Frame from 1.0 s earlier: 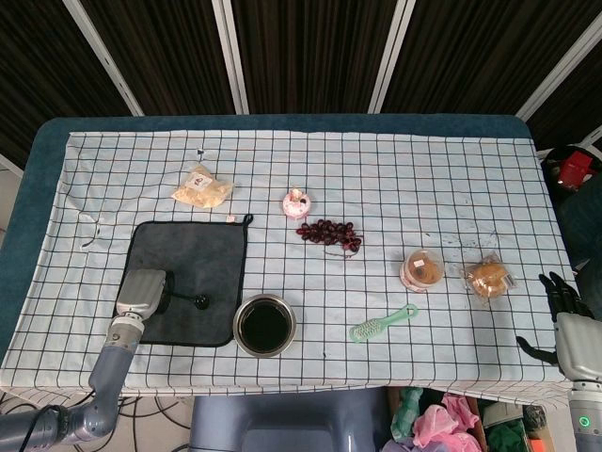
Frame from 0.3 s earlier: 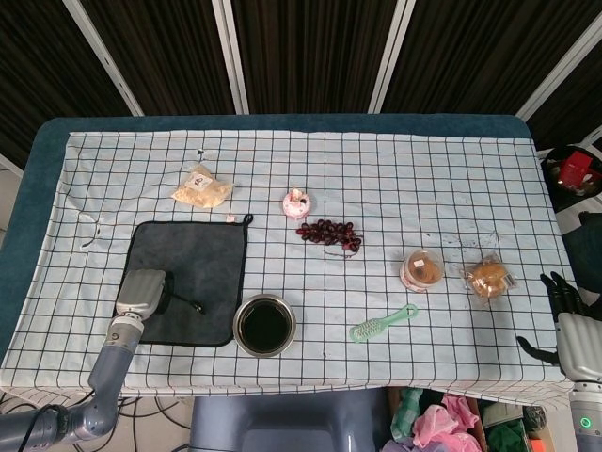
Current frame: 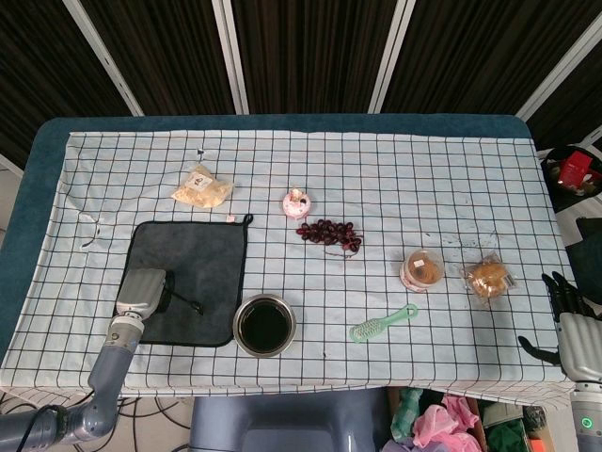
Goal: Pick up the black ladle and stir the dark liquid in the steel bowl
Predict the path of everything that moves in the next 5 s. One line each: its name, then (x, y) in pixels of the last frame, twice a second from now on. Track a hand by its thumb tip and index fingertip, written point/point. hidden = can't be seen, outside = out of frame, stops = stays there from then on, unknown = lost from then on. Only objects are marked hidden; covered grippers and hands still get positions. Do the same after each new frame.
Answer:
black ladle: (185, 299) (191, 294) (235, 280) hidden hidden hidden hidden hidden hidden hidden hidden
left robot hand: (171, 287)/(168, 280) (177, 281)/(174, 273) (229, 254)/(224, 250) (291, 269)/(280, 266) (291, 281)/(280, 276) (289, 279)/(278, 273) (304, 290)/(293, 282) (317, 308)/(307, 298) (301, 315)/(291, 305) (282, 301)/(272, 293) (304, 301)/(293, 291)
right robot hand: (519, 337)/(543, 274) (520, 336)/(545, 274) (523, 336)/(549, 274) (528, 337)/(557, 274) (530, 337)/(560, 274) (529, 338)/(558, 275) (529, 338)/(558, 275) (531, 338)/(561, 275) (529, 339)/(559, 276) stops

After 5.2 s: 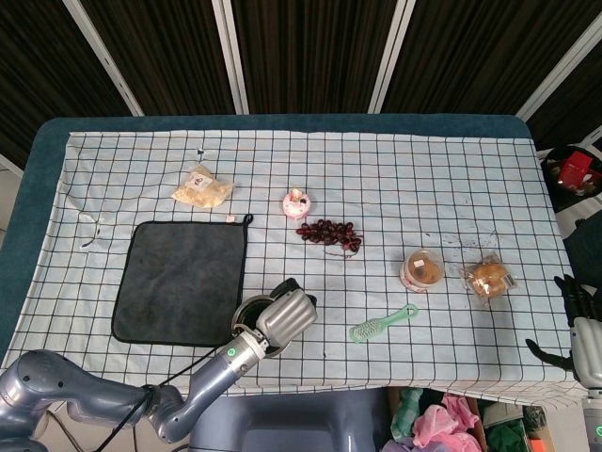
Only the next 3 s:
left robot hand: (313, 301)/(302, 291) (286, 308)/(276, 298) (284, 295)/(273, 287) (287, 286)/(276, 278) (287, 282)/(276, 274) (289, 278)/(277, 271) (289, 267)/(275, 265)

